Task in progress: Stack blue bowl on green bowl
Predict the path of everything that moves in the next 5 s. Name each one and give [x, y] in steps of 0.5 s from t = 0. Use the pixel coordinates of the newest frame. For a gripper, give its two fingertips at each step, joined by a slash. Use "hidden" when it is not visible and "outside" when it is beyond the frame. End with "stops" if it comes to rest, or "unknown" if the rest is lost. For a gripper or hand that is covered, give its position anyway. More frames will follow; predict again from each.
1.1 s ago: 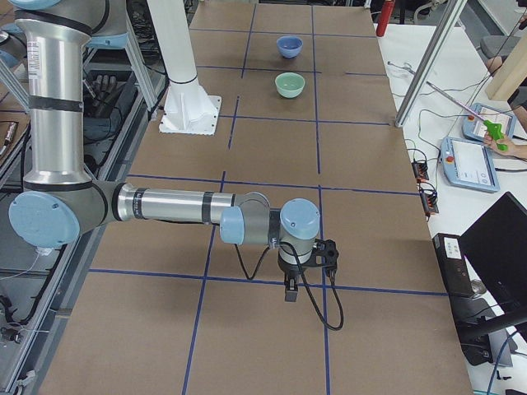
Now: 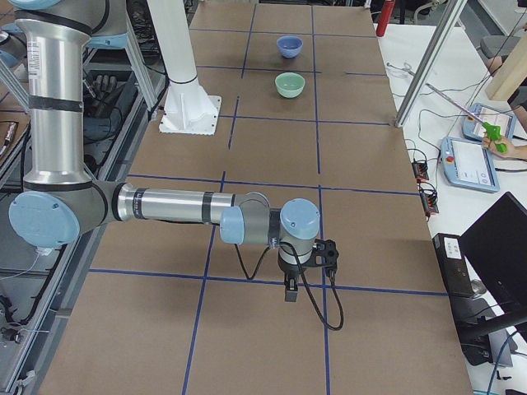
blue bowl: [289, 47] [289, 47] [289, 47] [289, 47] [289, 47] [287, 47] [286, 40] [286, 27] [289, 35] [292, 46] [293, 57]
left gripper: outside outside outside [290, 34]/[290, 31] [287, 46]/[287, 43] [287, 44]/[287, 42] [287, 37]/[287, 35] [285, 25]/[285, 23] [287, 33]/[287, 31] [290, 44]/[290, 42] [290, 54]/[290, 52]

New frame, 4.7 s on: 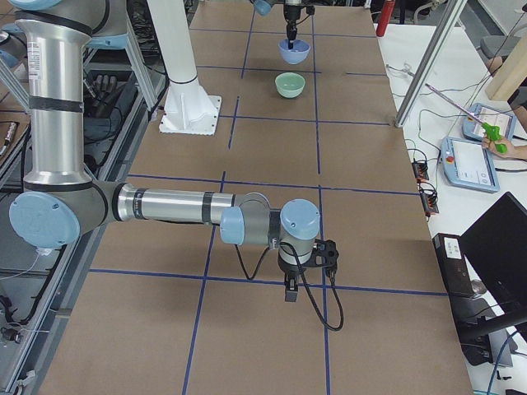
blue bowl: [294, 51] [292, 61] [290, 71] [290, 81] stops
left gripper: [291, 49]/[291, 47] [289, 58]/[289, 56] [288, 65]/[288, 63] [290, 64]/[290, 60] [296, 53]/[295, 50] outside outside outside outside outside outside

